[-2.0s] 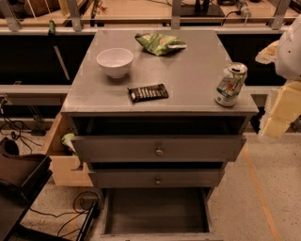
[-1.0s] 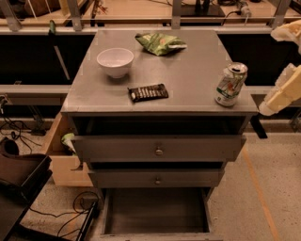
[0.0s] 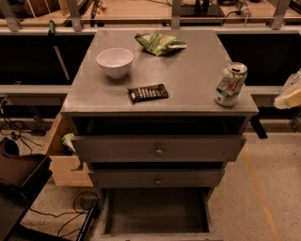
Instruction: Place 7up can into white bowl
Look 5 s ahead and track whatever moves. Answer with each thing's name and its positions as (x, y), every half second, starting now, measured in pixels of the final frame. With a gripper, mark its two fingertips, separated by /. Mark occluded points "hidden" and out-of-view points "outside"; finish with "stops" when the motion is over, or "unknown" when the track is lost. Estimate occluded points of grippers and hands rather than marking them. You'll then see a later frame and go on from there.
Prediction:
white and green 7up can: (231, 84) (231, 84) (231, 84) (231, 84) (231, 84) (231, 84) (230, 84) (229, 83) (229, 83) (228, 82) (221, 63)
robot gripper with yellow padded fingers: (277, 104)/(299, 33) (272, 100)/(298, 33) (259, 89)/(288, 36) (245, 82)/(277, 41) (239, 86)/(268, 48) (233, 90)/(258, 55) (227, 88)/(249, 60) (223, 83)/(239, 63) (218, 79)/(229, 66) (218, 78)/(228, 65) (211, 58)/(221, 46)

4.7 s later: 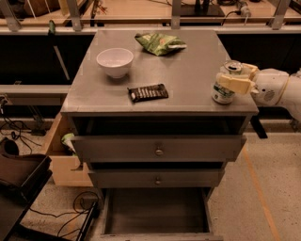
white and green 7up can: (227, 82) (212, 49) (184, 10) (150, 2) (131, 0) (128, 10) (124, 19) (120, 29) (116, 40) (115, 44) (115, 48)
robot gripper with yellow padded fingers: (218, 78)/(228, 65) (201, 44)/(211, 34) (171, 0)/(182, 0) (135, 0)/(144, 0) (116, 0)/(125, 0) (115, 4)/(123, 1) (113, 14)/(120, 4) (109, 25)/(116, 15) (104, 36)/(111, 26) (103, 41)/(110, 30) (103, 43)/(111, 32)

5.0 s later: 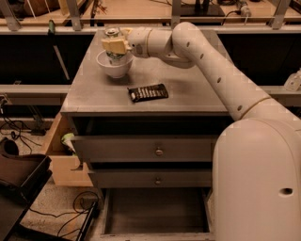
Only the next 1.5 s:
robot gripper with yellow padded fingers: (103, 43)/(111, 32) (99, 47)/(112, 31) (96, 50)/(113, 30) (94, 53)/(113, 30)

